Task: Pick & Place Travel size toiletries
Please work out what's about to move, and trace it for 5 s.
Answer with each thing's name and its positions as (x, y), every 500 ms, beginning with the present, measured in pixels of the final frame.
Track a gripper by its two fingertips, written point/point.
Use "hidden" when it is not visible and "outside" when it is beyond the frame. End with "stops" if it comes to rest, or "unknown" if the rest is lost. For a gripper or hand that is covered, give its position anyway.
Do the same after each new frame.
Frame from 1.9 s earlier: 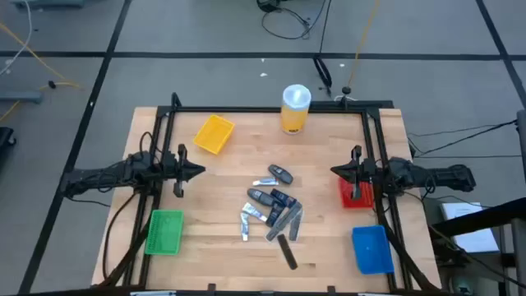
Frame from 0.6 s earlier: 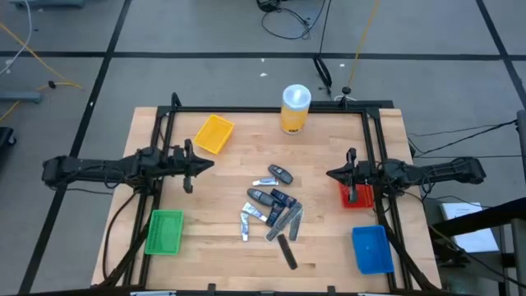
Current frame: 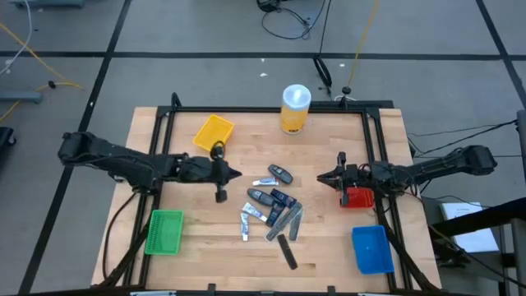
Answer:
grey oval bottle: (280, 173) (280, 173) (279, 173) (279, 173) hidden hidden hidden hidden (358, 186) stops
robot's left gripper: (244, 175)/(244, 175) (258, 181)/(258, 181) (259, 180)/(259, 181) (259, 182)/(259, 183) (259, 182)/(259, 183) (259, 182)/(259, 183) (259, 182)/(259, 183) (260, 182)/(260, 183) (260, 182)/(260, 183) (262, 184)/(262, 184) (258, 190)/(258, 201)
robot's right gripper: (318, 181)/(318, 179) (295, 183)/(298, 169) (279, 180)/(284, 167) (279, 177)/(283, 169) (331, 180)/(338, 172) (358, 186)/(368, 179) (357, 188)/(367, 180) (353, 184)/(364, 174) (300, 197)/(302, 182) (292, 203)/(293, 188) (291, 199)/(292, 185)

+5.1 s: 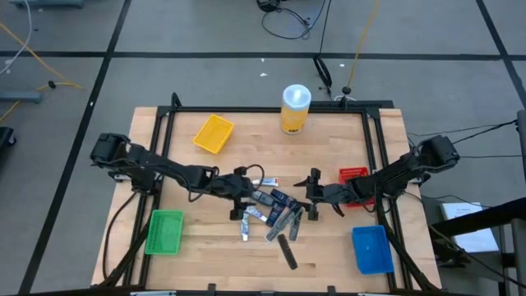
robot's left gripper: (260, 191)/(259, 205) (268, 191)/(267, 205) (268, 195)/(267, 208) (270, 200)/(269, 213) (271, 200)/(269, 213) (271, 200)/(269, 213) (271, 200)/(269, 213) (271, 200)/(270, 213) (271, 200)/(270, 213) (267, 192)/(267, 205) (255, 179)/(257, 192)

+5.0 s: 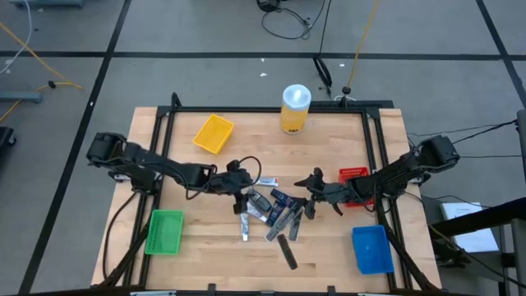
small white toothpaste tube: (265, 182) (265, 182) (265, 182) (249, 163) (229, 139) hidden (215, 141) stops
robot's left gripper: (254, 180)/(257, 193) (262, 179)/(265, 191) (265, 177)/(268, 188) (264, 179)/(265, 181) (228, 139)/(230, 140) (212, 131)/(214, 132) (215, 131)/(223, 134) (249, 160)/(253, 169) (273, 206)/(274, 216) (278, 218)/(278, 223) (282, 227)/(282, 228)
robot's right gripper: (290, 196)/(293, 184) (292, 214)/(291, 200) (292, 216)/(291, 201) (292, 216)/(291, 201) (292, 216)/(291, 201) (292, 216)/(291, 201) (292, 216)/(291, 201) (299, 233)/(294, 219) (296, 221)/(295, 207) (297, 205)/(300, 195) (296, 207)/(299, 198)

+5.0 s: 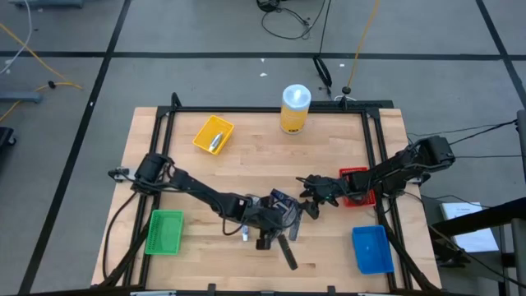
dark blue tube: (284, 198) (284, 198) (284, 198) (284, 197) (287, 192) (289, 184) stops
plastic-wrapped comb: (284, 222) (284, 220) (283, 218) (282, 217) (280, 212) (278, 206) (277, 203) hidden hidden hidden hidden
plastic-wrapped comb: (286, 219) (286, 216) (285, 215) (284, 214) (283, 208) (277, 200) stops
robot's left gripper: (282, 227)/(282, 228) (285, 221)/(285, 222) (287, 222)/(287, 223) (281, 229)/(280, 229) (282, 220)/(282, 221) (282, 216)/(283, 217) (286, 203)/(287, 215) (286, 208)/(286, 211) (260, 214)/(260, 214) (173, 242)/(173, 242) (151, 230)/(151, 230)
robot's right gripper: (296, 207)/(299, 198) (297, 215)/(298, 205) (295, 208)/(297, 200) (295, 208)/(297, 201) (296, 209)/(297, 204) (293, 209)/(293, 209) (290, 211)/(290, 210) (290, 211)/(289, 210) (293, 218)/(290, 211) (294, 222)/(290, 213) (294, 223)/(291, 214)

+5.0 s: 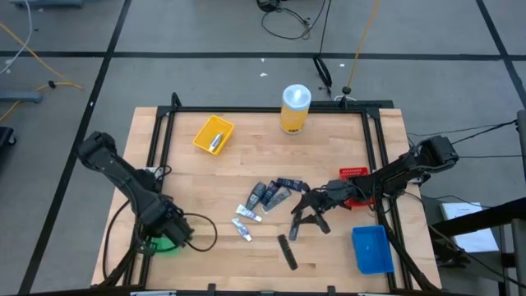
robot's left gripper: (151, 230)/(151, 230) (156, 227)/(156, 228) (160, 235)/(159, 236) (166, 228)/(161, 239) (165, 218)/(161, 228) (181, 207)/(180, 212) (238, 183)/(239, 185) (260, 190)/(261, 196) (252, 184)/(261, 198) (255, 189)/(262, 201) (268, 195)/(270, 205)

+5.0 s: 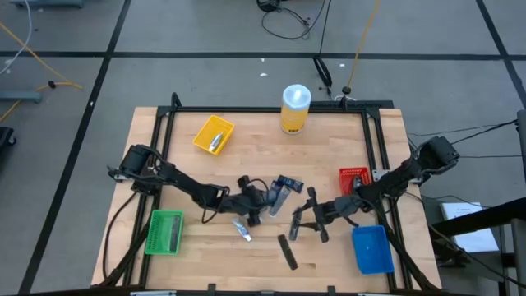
grey oval bottle: (263, 200) (277, 207) (278, 207) (279, 207) (282, 214) (300, 199) hidden hidden hidden hidden hidden
robot's left gripper: (268, 195)/(270, 205) (281, 205)/(282, 216) (282, 205)/(283, 216) (281, 204)/(283, 214) (283, 199)/(286, 215) (272, 188)/(273, 210) (263, 188)/(270, 208) (267, 192)/(274, 212) (270, 197)/(275, 214) (273, 200)/(277, 216) (260, 190)/(265, 201)
robot's right gripper: (294, 224)/(292, 214) (290, 219)/(287, 201) (286, 216)/(281, 199) (284, 216)/(280, 203) (287, 217)/(283, 206) (302, 205)/(302, 195) (355, 186)/(363, 177) (351, 186)/(359, 179) (345, 186)/(355, 177) (328, 192)/(335, 180) (292, 184)/(297, 172)

